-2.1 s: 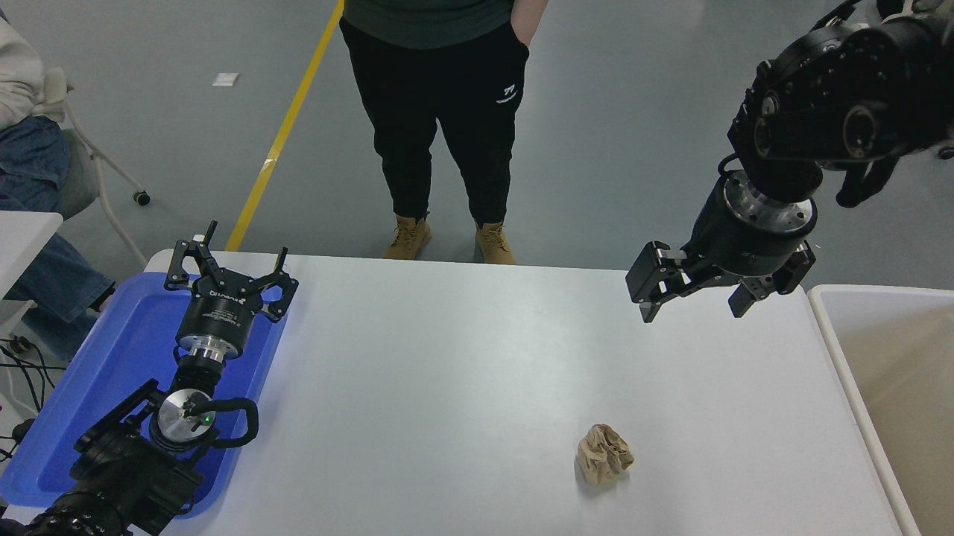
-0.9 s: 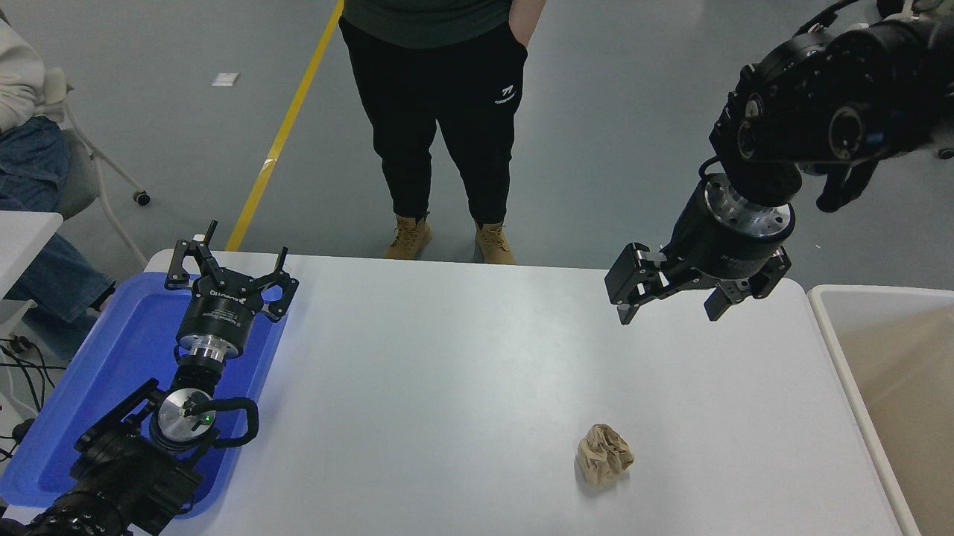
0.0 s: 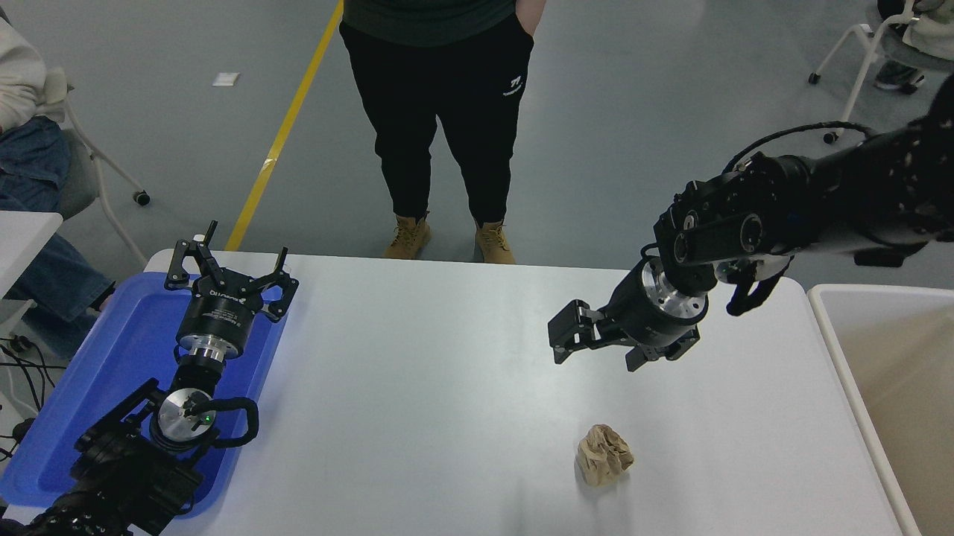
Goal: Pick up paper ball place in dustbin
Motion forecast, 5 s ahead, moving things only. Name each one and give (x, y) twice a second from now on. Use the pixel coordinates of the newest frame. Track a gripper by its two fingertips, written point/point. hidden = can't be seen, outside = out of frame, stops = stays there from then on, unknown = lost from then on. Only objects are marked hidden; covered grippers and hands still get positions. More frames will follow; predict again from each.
crumpled brown paper ball: (604, 454) (604, 454) (604, 454) (604, 454) (604, 454) (603, 455) (599, 455) (593, 450) (589, 432) (587, 403) (609, 348)
robot's right gripper: (562, 353)/(628, 360) (555, 391)/(618, 399) (563, 421)/(623, 426) (581, 430)/(640, 432) (582, 435)/(640, 437) (572, 438)/(629, 442) (573, 447)/(627, 451) (593, 447)/(601, 448) (594, 433)/(597, 433) (587, 405)/(591, 405) (610, 344)/(615, 343)

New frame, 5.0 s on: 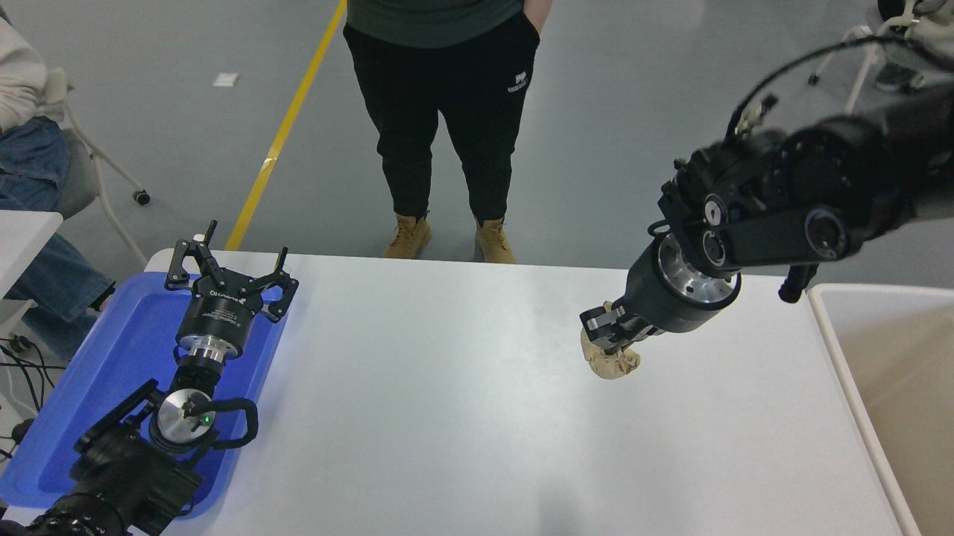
crumpled brown paper ball: (608, 348) (650, 312) (764, 289) (868, 286) hidden hidden hidden hidden hidden hidden hidden
robot's right gripper: (609, 346)/(614, 345) (648, 304)/(655, 302) (765, 271)/(774, 270) (940, 298)/(949, 298) outside (929, 383)/outside (897, 389)/outside (860, 341)/(931, 346) (767, 254)/(810, 286) (676, 206)/(670, 259) (653, 229)/(622, 279)

